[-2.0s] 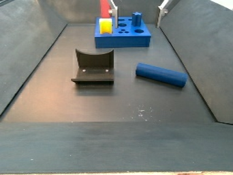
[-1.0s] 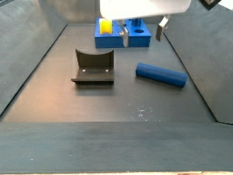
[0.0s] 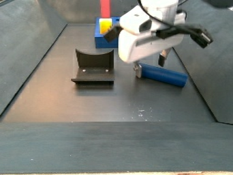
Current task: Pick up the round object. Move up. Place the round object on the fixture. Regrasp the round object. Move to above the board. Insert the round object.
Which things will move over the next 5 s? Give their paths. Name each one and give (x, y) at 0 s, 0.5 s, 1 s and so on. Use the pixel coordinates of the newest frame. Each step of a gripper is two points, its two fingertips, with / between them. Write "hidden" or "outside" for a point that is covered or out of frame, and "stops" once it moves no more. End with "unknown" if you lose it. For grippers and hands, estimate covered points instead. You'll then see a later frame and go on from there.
blue cylinder peg: (161, 75) (160, 77) (159, 77) (159, 77) (159, 70) (163, 56) (167, 40) (169, 21) (152, 14) (135, 8) (120, 6)
gripper: (140, 77)/(159, 68) (145, 78)/(156, 72) (146, 77)/(155, 73) (144, 77)/(153, 73) (145, 68)/(154, 64) (147, 56)/(156, 52) (150, 38)/(160, 35) (149, 19)/(160, 17) (131, 3)/(144, 3) outside (109, 0)/(122, 1)

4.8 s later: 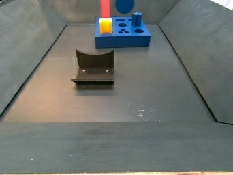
blue cylinder peg: (125, 4) (113, 10) (102, 16) (95, 20) (96, 20) (97, 37) (96, 50) (95, 54) stops
gripper: outside (101, 12)/(115, 13) (92, 12)/(105, 13) (89, 10)/(102, 11) (90, 10)/(103, 10) (90, 30)/(102, 30) (86, 44)/(107, 44) (81, 30)/(108, 30) (78, 9)/(107, 9) outside outside

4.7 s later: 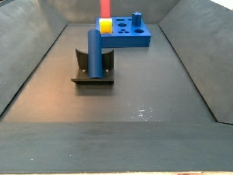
blue cylinder peg: (95, 54) (95, 54) (95, 54) (95, 54) (95, 54) (95, 54) (95, 54) (95, 54) (95, 54) (93, 45) (90, 24)
gripper: outside outside outside outside outside outside (76, 2)/outside (79, 26)/(107, 24) (82, 43)/(107, 42) (87, 33)/(99, 33) (84, 12)/(97, 12)

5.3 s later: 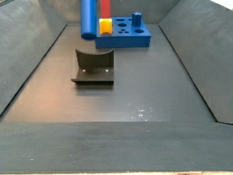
blue cylinder peg: (88, 12) hidden hidden hidden hidden hidden hidden hidden (123, 3) (123, 5) (123, 7)

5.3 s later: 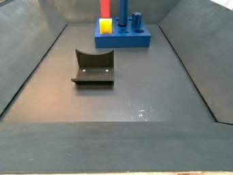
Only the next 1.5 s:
blue cylinder peg: (123, 8) (122, 9) (123, 12) (125, 15)
gripper: outside outside outside (121, 7)/(129, 7)

